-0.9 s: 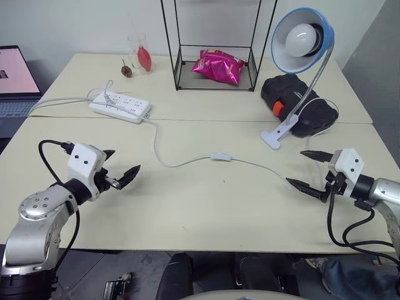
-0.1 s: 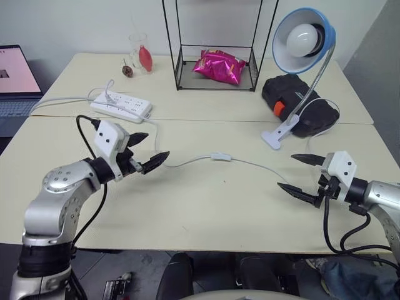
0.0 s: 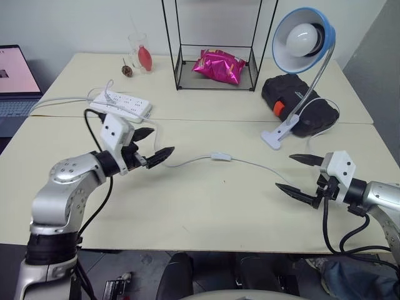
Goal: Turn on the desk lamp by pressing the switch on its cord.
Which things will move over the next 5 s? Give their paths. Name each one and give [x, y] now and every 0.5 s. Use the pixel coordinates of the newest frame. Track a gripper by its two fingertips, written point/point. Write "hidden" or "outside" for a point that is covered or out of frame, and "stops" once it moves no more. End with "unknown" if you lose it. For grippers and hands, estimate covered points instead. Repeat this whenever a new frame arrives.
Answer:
white inline cord switch: [221, 157] [221, 157] [221, 156] [222, 156] [222, 156] [223, 158] [221, 156] [224, 151] [229, 141] stops
left gripper: [154, 129]/[174, 147] [179, 137]/[195, 151] [204, 145]/[216, 155] [211, 150]/[221, 160] [212, 152]/[220, 162] [213, 155]/[219, 162] [212, 153]/[217, 162] [215, 148]/[220, 157] [219, 139]/[226, 149] stops
right gripper: [289, 156]/[275, 183] [279, 162]/[265, 189] [269, 168]/[255, 195] [269, 169]/[254, 196] [269, 168]/[253, 196] [269, 168]/[252, 196] [267, 169]/[251, 196] [260, 170]/[241, 192] [227, 169]/[224, 163] [226, 156]/[222, 148] [224, 142]/[221, 133]

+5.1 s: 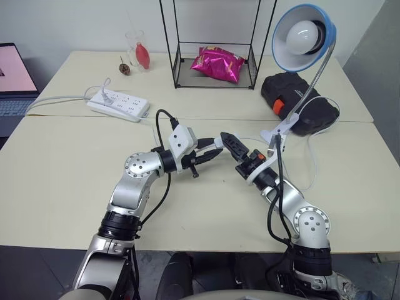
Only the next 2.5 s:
white inline cord switch: [226, 140] [226, 140] [226, 141] [226, 139] [221, 149] [223, 158]
left gripper: [216, 139]/[223, 149] [216, 140]/[223, 149] [216, 141]/[223, 150] [216, 140]/[223, 149] [211, 149]/[217, 157] [214, 156]/[221, 167]
right gripper: [224, 142]/[221, 133] [223, 143]/[221, 136] [223, 143]/[222, 139] [224, 146]/[222, 139] [248, 166]/[229, 186] [259, 163]/[242, 186]

